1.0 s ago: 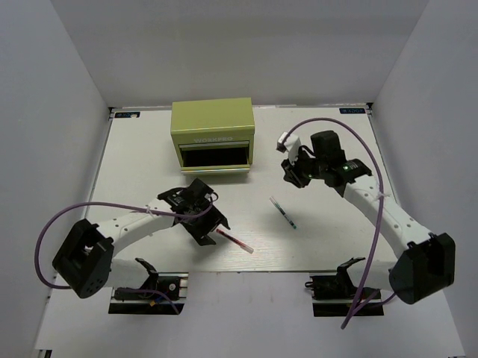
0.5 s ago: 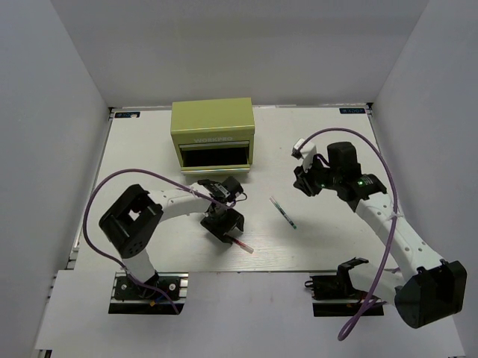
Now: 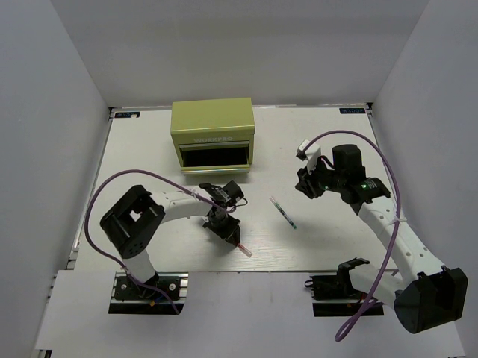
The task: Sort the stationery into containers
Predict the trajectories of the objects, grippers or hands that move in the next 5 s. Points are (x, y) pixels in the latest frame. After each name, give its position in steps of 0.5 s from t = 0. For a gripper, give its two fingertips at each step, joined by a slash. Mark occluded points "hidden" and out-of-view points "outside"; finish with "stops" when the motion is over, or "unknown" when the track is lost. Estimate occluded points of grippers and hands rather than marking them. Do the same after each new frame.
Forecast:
red pen: (235, 242) (229, 197) (222, 163) hidden hidden hidden hidden hidden hidden hidden hidden
green pen: (283, 213) (283, 213) (283, 213) (283, 213) (283, 213) (283, 213) (284, 212) (268, 183) (238, 150) hidden hidden
robot's left gripper: (236, 244)/(237, 242) (236, 193)/(238, 191) (224, 164)/(224, 162) (221, 159)/(221, 155) (223, 165)/(225, 147) (208, 192)/(218, 179) (186, 224)/(200, 212) (183, 224)/(197, 212) (182, 227)/(195, 215) stops
robot's right gripper: (296, 186)/(301, 180) (292, 193)/(303, 179) (294, 191)/(302, 181) (295, 194)/(305, 181) (289, 208)/(298, 195) (283, 217)/(292, 206) (280, 215)/(286, 209) (279, 216)/(279, 215) (236, 143)/(236, 142) (210, 151)/(210, 150) (214, 158)/(214, 144)

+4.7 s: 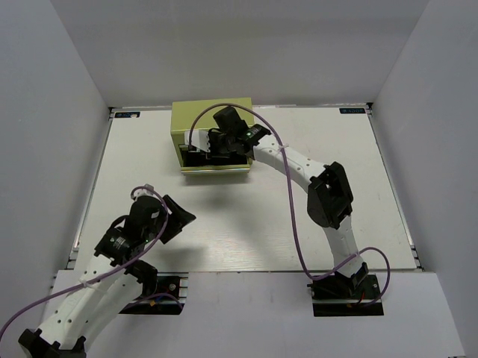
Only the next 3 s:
green toolbox drawer: (215, 160) (215, 160) (215, 160) (215, 155) (214, 147) stops
robot's left gripper: (181, 228)/(194, 216) (181, 229)/(194, 217) (182, 226)/(195, 215) (179, 227)/(192, 216) (179, 228)/(192, 216) (181, 220)/(195, 209) (189, 202)/(207, 194)
robot's right gripper: (211, 151)/(211, 150) (214, 158)/(214, 153) (217, 178)/(217, 178) (220, 172)/(220, 172) (224, 157)/(224, 157) (227, 166)/(228, 159) (258, 151)/(276, 133)

